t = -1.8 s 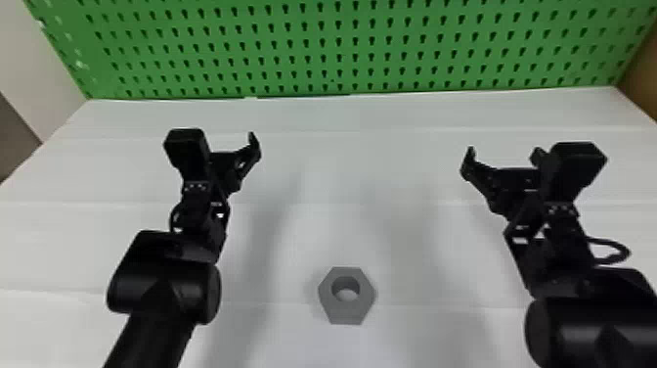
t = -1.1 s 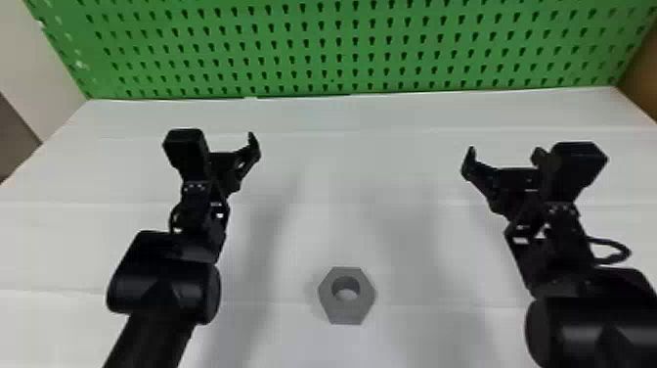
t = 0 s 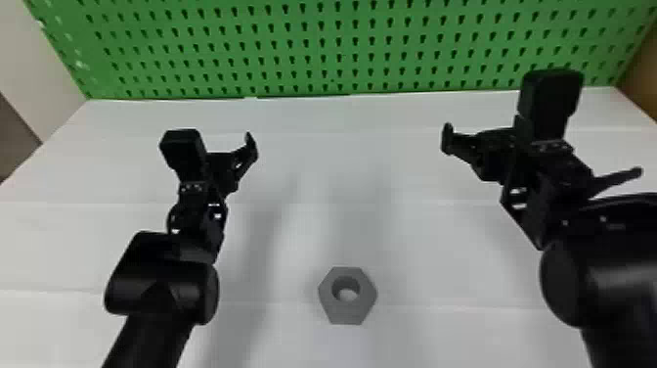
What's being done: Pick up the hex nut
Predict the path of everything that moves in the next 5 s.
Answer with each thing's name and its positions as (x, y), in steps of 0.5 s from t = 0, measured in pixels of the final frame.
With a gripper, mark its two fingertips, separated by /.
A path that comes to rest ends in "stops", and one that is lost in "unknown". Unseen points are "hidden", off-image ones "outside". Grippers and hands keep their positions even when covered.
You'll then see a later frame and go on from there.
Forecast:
robot's left gripper: (199, 138)/(252, 135) (197, 137)/(251, 135) (197, 136)/(250, 133) (196, 134)/(250, 132) (195, 131)/(249, 130) (195, 129)/(249, 128) (196, 126)/(250, 125) (197, 123)/(251, 123) stops
robot's right gripper: (448, 131)/(512, 123) (439, 142)/(500, 131) (427, 167)/(483, 153) (389, 174)/(439, 156) (361, 200)/(406, 179) (343, 233)/(383, 208) (343, 262)/(381, 235) (346, 279)/(383, 252) (345, 291)/(382, 262) (348, 296)/(385, 269) (357, 301)/(379, 286)

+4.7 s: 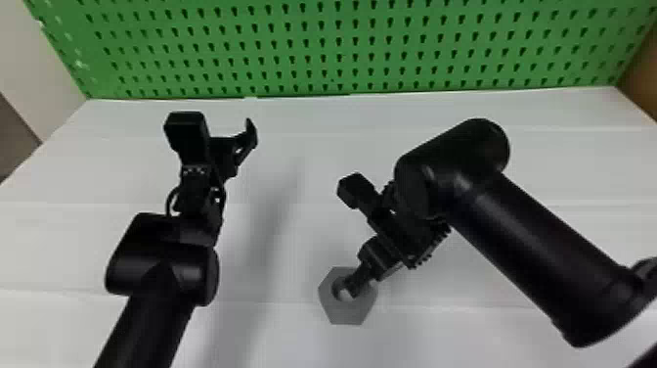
gray hex nut: (347, 295) (352, 290) (357, 286) (363, 259) (378, 218) (401, 181) (438, 149) (486, 134) (519, 139) (518, 156) (514, 159)
robot's left gripper: (198, 121)/(252, 120) (197, 121)/(251, 120) (196, 122)/(250, 122) (195, 125)/(249, 125) (195, 127)/(249, 127) (195, 131)/(248, 130) (196, 133)/(250, 132) (197, 134)/(251, 132) (199, 134)/(252, 132) (200, 133)/(253, 132) (204, 135)/(257, 133)
robot's right gripper: (350, 299)/(386, 274) (363, 298)/(375, 290) (366, 296)/(374, 291) (367, 258)/(374, 254) (383, 225)/(391, 222) (407, 182)/(415, 181) (442, 150)/(451, 150) (501, 133)/(511, 134) (529, 139)/(540, 139) (529, 155)/(540, 155) (524, 156)/(535, 157)

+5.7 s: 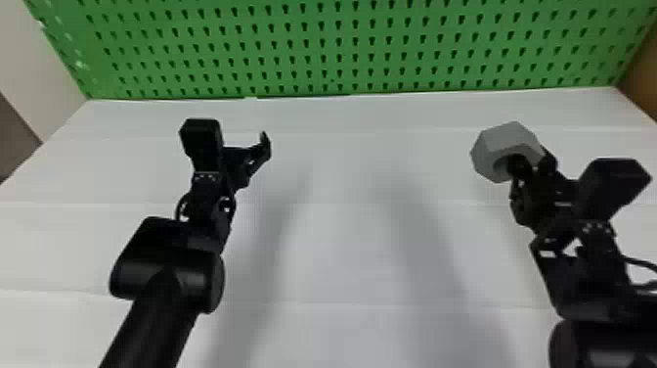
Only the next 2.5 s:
gray hex nut: (507, 152) (500, 152) (497, 151) stops
robot's right gripper: (518, 149)/(529, 149) (509, 149)/(520, 149) (507, 148)/(518, 148) stops

